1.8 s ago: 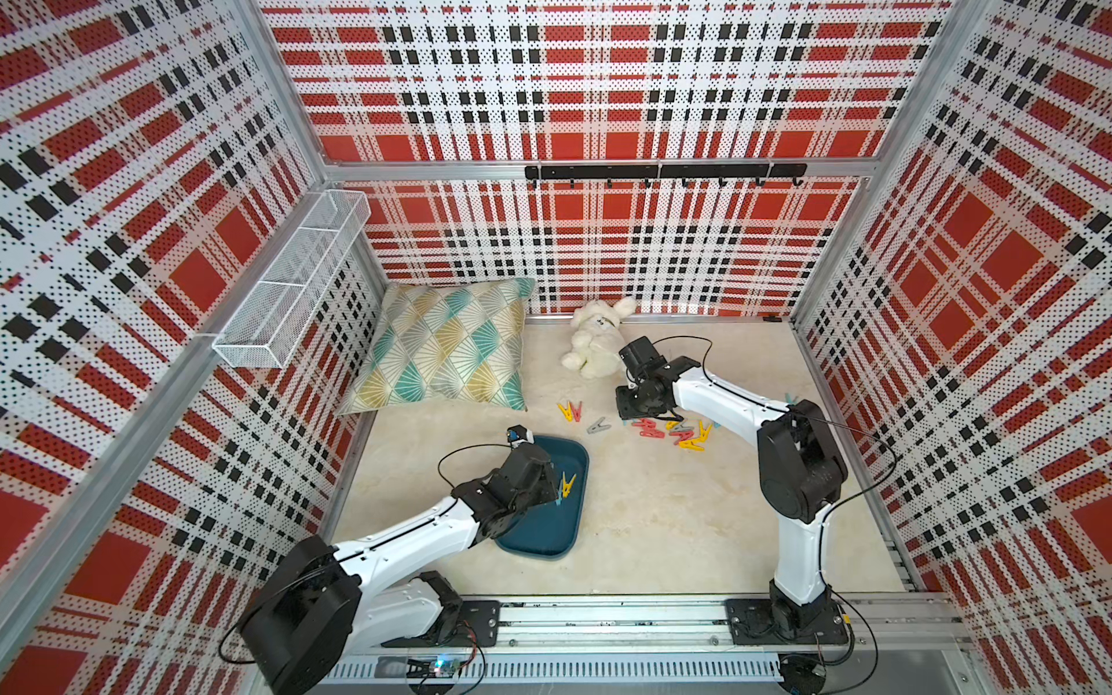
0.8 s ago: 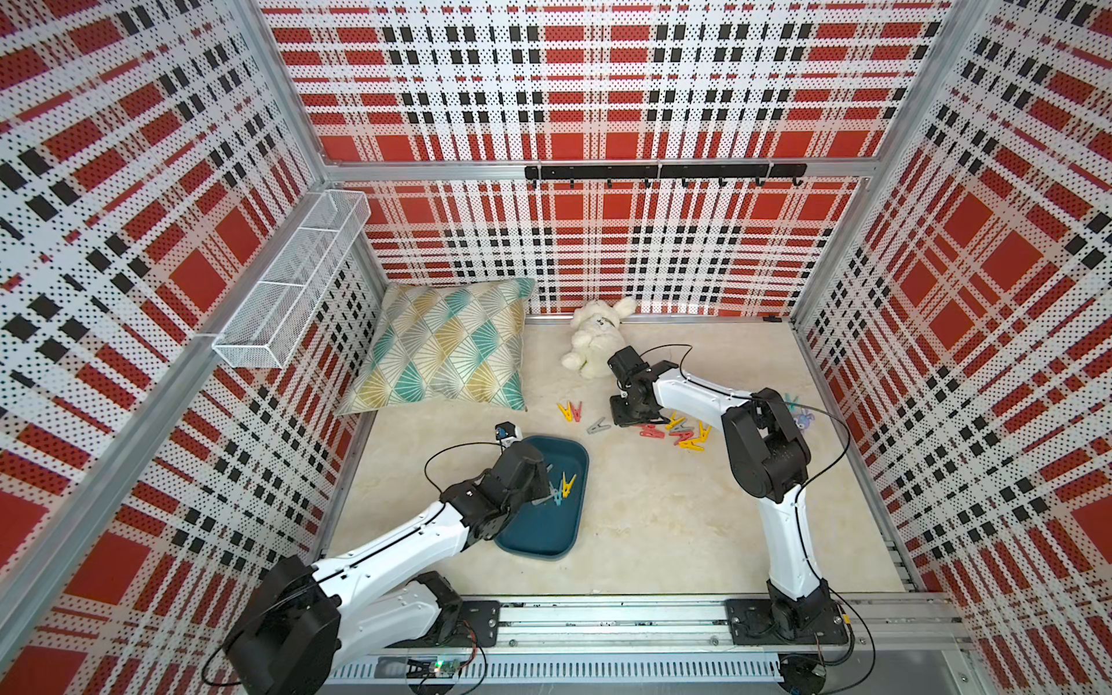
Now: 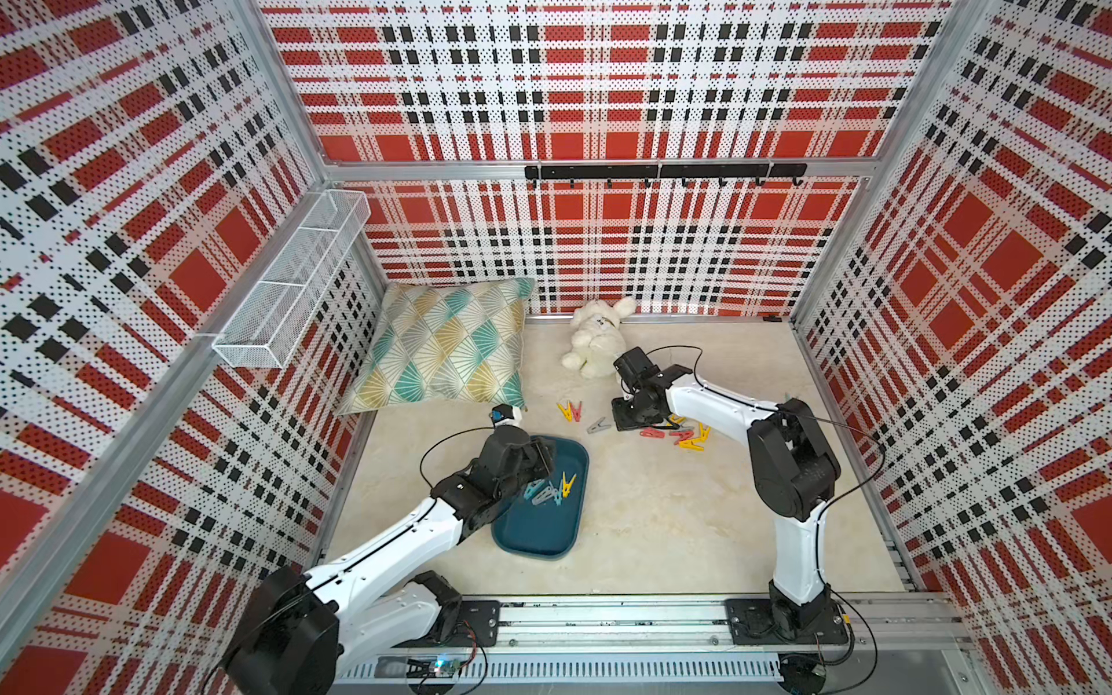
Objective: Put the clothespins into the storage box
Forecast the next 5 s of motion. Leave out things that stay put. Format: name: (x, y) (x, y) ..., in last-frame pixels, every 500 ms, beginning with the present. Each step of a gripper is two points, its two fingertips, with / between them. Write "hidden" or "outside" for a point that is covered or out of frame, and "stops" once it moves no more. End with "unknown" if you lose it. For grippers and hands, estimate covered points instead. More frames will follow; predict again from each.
teal clothespin: (619, 426) (604, 426) (586, 434) (579, 436) (577, 438) (573, 443) (563, 471) (555, 495) (550, 487) (545, 476) (544, 476)
light grey clothespin: (544, 495) (544, 495) (544, 495) (544, 495) (544, 495) (544, 495) (544, 495) (543, 497) (539, 508) (537, 518) (537, 518)
robot's left gripper: (538, 451)/(554, 445) (551, 436)/(566, 429) (563, 432)/(577, 424) (567, 429)/(580, 421) (572, 426)/(577, 423) (568, 429)/(573, 426) (552, 453)/(558, 450) (543, 470)/(551, 468) (528, 471)/(546, 465) (523, 472)/(541, 465) (520, 474)/(537, 468)
robot's right gripper: (622, 423)/(624, 423) (609, 430)/(611, 430) (583, 442)/(585, 441) (576, 444)/(578, 444) (572, 443)/(576, 443) (580, 435)/(593, 432) (633, 413)/(650, 412) (630, 418)/(644, 417) (605, 416)/(619, 414) (595, 418)/(611, 417) (591, 419)/(606, 418)

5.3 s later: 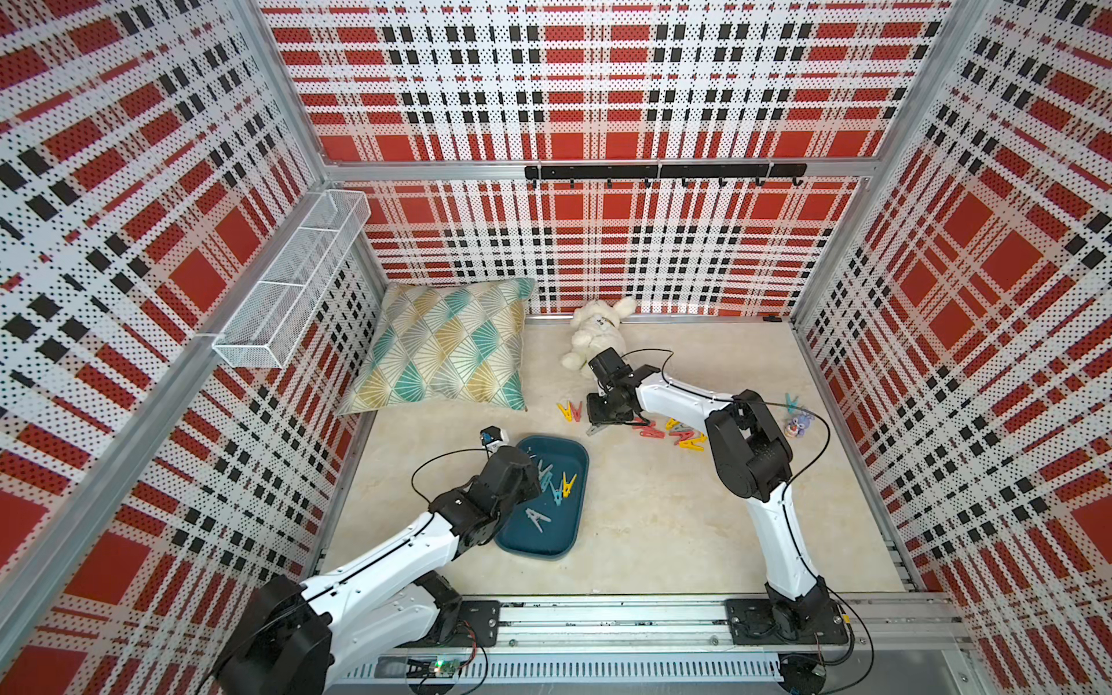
grey clothespin: (598, 426) (599, 427) (606, 427) (598, 422) (578, 429) (569, 430) (564, 433) (563, 438) (561, 450) (556, 469) (558, 477)
robot's left gripper: (520, 474)/(536, 468) (522, 474)/(538, 468) (528, 470)/(546, 463) (555, 451)/(572, 445) (568, 444)/(583, 439) (560, 441)/(575, 435) (562, 440)/(572, 435) (565, 442)/(570, 440) (559, 457)/(564, 454) (547, 483)/(554, 482) (531, 477)/(553, 471)
robot's right gripper: (590, 419)/(601, 418) (594, 420)/(600, 420) (601, 422)/(603, 422) (592, 411)/(594, 411) (569, 421)/(571, 422) (563, 420)/(565, 421) (554, 425)/(556, 426) (556, 419)/(566, 421) (610, 399)/(623, 400) (688, 420)/(700, 422) (698, 389)/(711, 392)

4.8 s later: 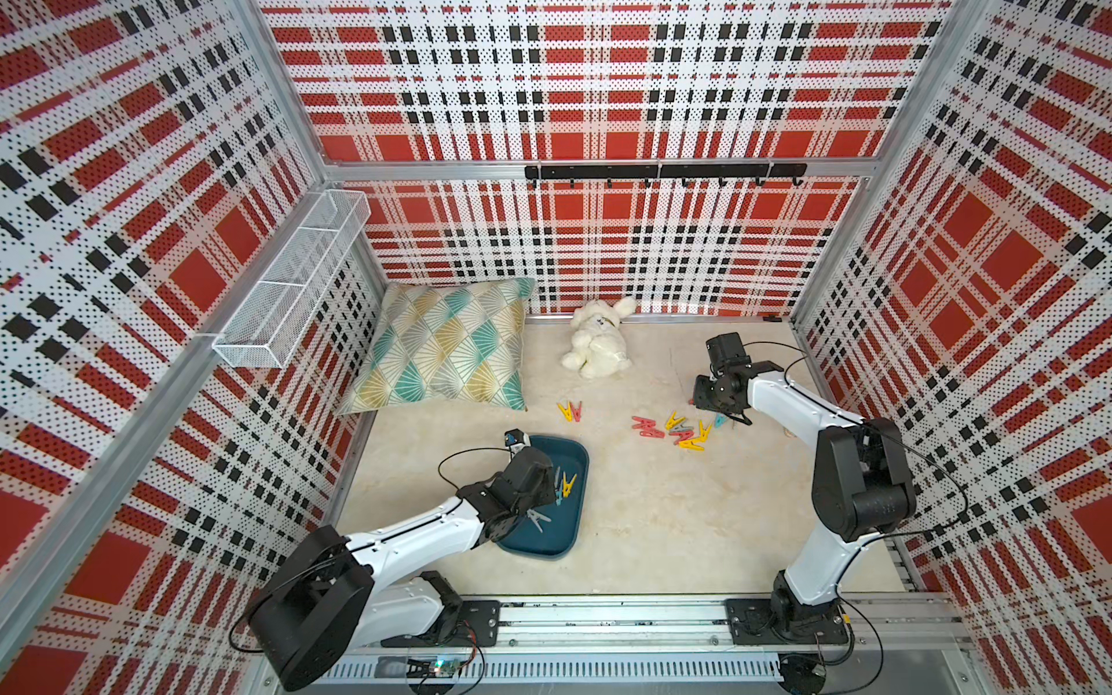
red clothespin: (698, 401) (698, 401) (698, 401) (699, 403) (684, 409) (645, 414) (609, 419) (589, 423) (576, 429) (570, 437) (563, 445)
robot's left gripper: (534, 481)/(553, 477) (530, 471)/(551, 465) (528, 470)/(549, 464) (528, 470)/(548, 464) (540, 462)/(559, 457) (562, 449)/(580, 446) (571, 444)/(589, 441) (573, 441)/(590, 436) (571, 437)/(585, 432) (574, 436)/(579, 434) (565, 456)/(570, 454)
robot's right gripper: (701, 400)/(713, 402) (697, 385)/(711, 388) (698, 394)/(711, 397) (698, 393)/(705, 395) (693, 401)/(695, 401) (642, 399)/(644, 399) (598, 409)/(601, 410) (576, 416)/(578, 417) (567, 416)/(569, 417) (563, 418)/(565, 419) (568, 410)/(587, 411)

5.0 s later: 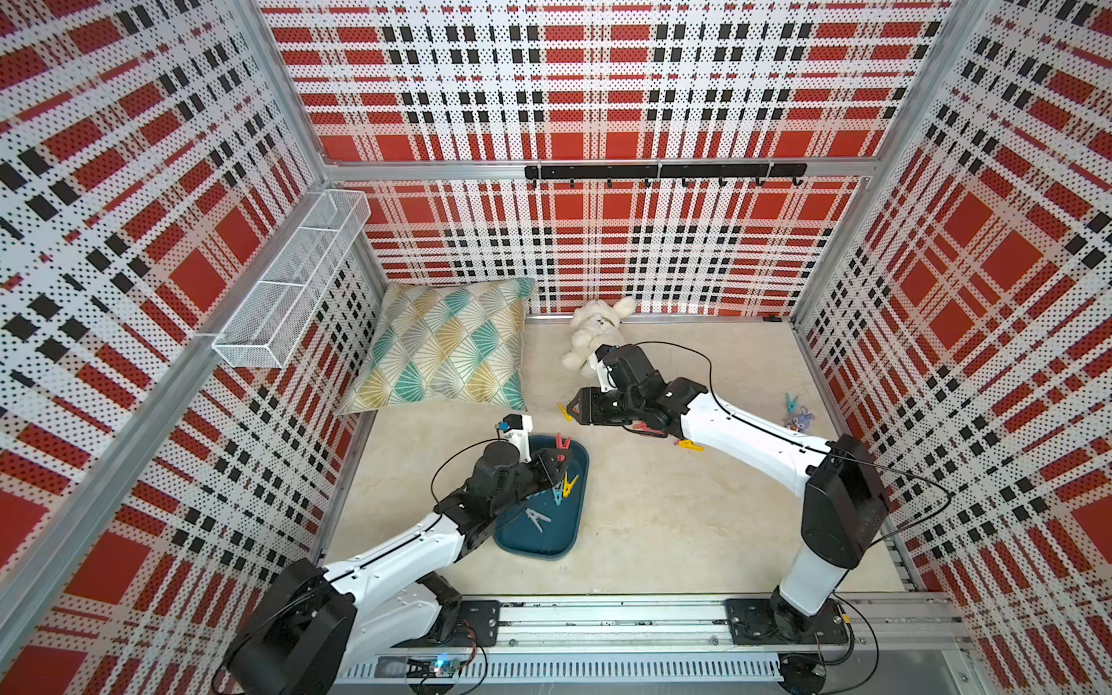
red clothespin: (563, 445) (543, 459) hidden hidden hidden hidden hidden (542, 478) stops
grey clothespin: hidden hidden hidden hidden hidden hidden hidden (711, 410) (675, 411) (616, 428) (582, 443)
robot's left gripper: (565, 456)/(570, 454) (544, 473)/(551, 471) (537, 480)/(544, 478) (524, 472)/(544, 467) (522, 468)/(541, 462) (524, 469)/(543, 463) (525, 470)/(544, 464) (540, 449)/(559, 443) (556, 441)/(573, 435) (566, 437)/(582, 429) (570, 435)/(585, 428)
robot's right gripper: (568, 410)/(587, 411) (640, 395)/(662, 398) (709, 418)/(726, 423) (728, 428)/(743, 432) (729, 423)/(741, 426) (730, 421)/(740, 423) (734, 422)/(736, 423) (726, 409)/(728, 410) (674, 414)/(676, 414) (614, 440)/(616, 440) (584, 445)/(586, 444)

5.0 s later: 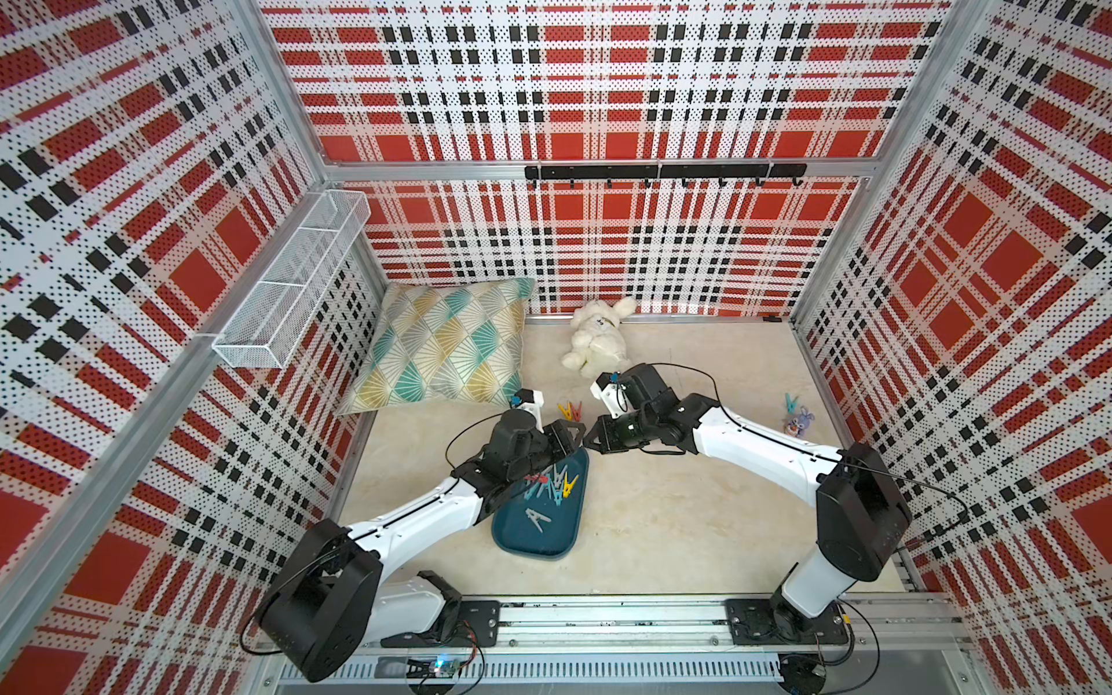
grey clothespin: (582, 443) (577, 448) (572, 452) (551, 473) (544, 495) (544, 505) stops
teal clothespin: hidden hidden hidden hidden (719, 420) (719, 420) (719, 420) (718, 420) (715, 420) (664, 424) (618, 431)
robot's left gripper: (570, 435)/(585, 428) (577, 437)/(582, 434) (567, 442)/(572, 439) (542, 460)/(548, 457) (535, 471)/(542, 469) (523, 475)/(541, 470) (521, 477)/(540, 472) (523, 477)/(541, 472) (553, 454)/(571, 450) (581, 449)/(600, 447) (585, 447)/(603, 444)
robot's right gripper: (584, 445)/(586, 444) (581, 449)/(586, 449) (595, 444)/(608, 441) (662, 411)/(680, 411) (701, 412)/(719, 413) (704, 404)/(720, 406) (711, 406)/(723, 408) (717, 408)/(720, 409) (713, 407)/(715, 407) (659, 409)/(661, 410) (609, 417)/(611, 418)

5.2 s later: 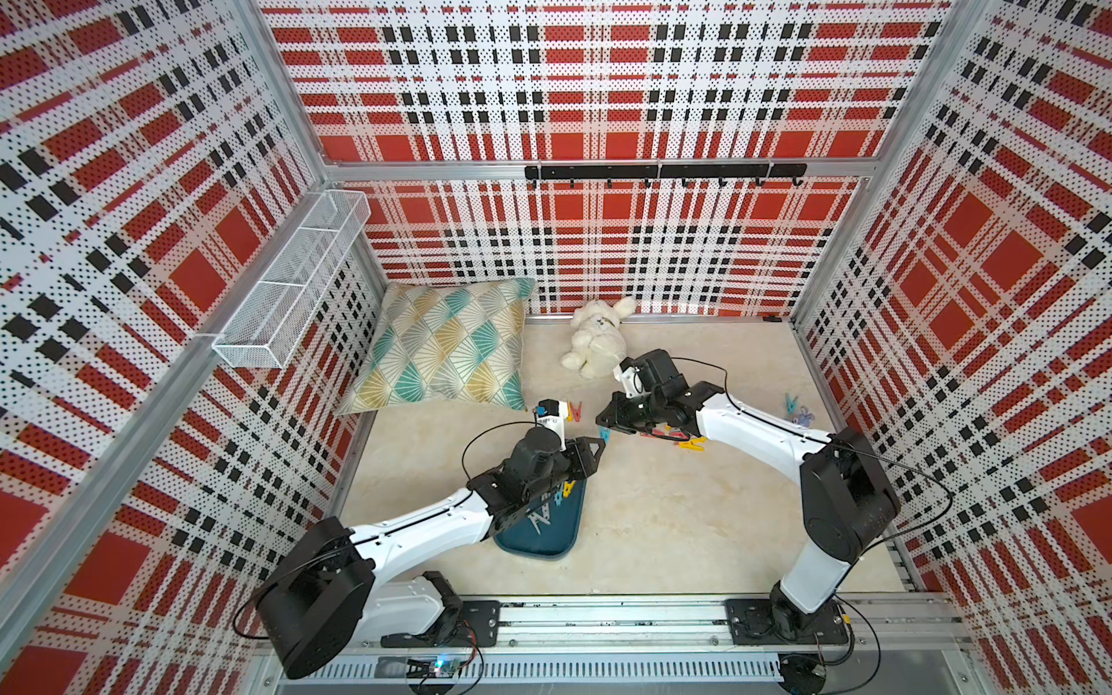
teal clothespin: (605, 434) (591, 433) (584, 437) (575, 440) (552, 460) (548, 466) (548, 470) (547, 473) hidden hidden hidden
yellow clothespin: hidden hidden hidden hidden (704, 431) (704, 431) (704, 431) (705, 432) (707, 434) (684, 429) (646, 424)
robot's left gripper: (587, 446)/(604, 443) (587, 447)/(603, 444) (589, 446)/(594, 444) (579, 454)/(585, 453) (554, 475)/(561, 473) (544, 491)/(551, 490) (528, 484)/(547, 480) (529, 480)/(547, 476) (535, 476)/(553, 472) (562, 453)/(579, 450) (573, 450)/(590, 447)
robot's right gripper: (597, 422)/(598, 422) (582, 424)/(583, 424) (579, 424)/(581, 424) (587, 415)/(601, 417) (647, 400)/(662, 401) (692, 415)/(707, 417) (705, 419)/(720, 421) (708, 426)/(720, 428) (711, 425)/(712, 426) (699, 409)/(701, 409) (649, 414)/(650, 414)

